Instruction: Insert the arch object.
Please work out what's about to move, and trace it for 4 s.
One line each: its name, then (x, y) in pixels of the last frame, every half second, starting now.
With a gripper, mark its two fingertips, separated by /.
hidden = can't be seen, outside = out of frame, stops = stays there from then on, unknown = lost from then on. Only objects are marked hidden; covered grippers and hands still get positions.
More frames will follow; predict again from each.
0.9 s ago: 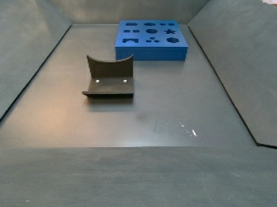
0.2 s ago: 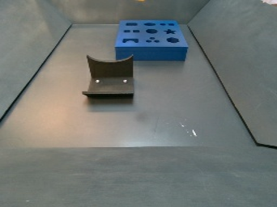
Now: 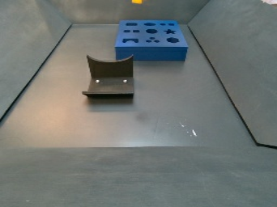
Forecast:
orange arch block: (137, 1) (139, 3) (140, 6) (135, 12) (129, 21) (130, 24) (130, 24) (129, 28) (129, 36)
robot gripper: outside outside outside (135, 4)/(135, 3) (129, 18)/(129, 15) (130, 21)/(130, 19) (130, 21)/(130, 19) (129, 26)/(129, 23) (129, 37)/(129, 34)

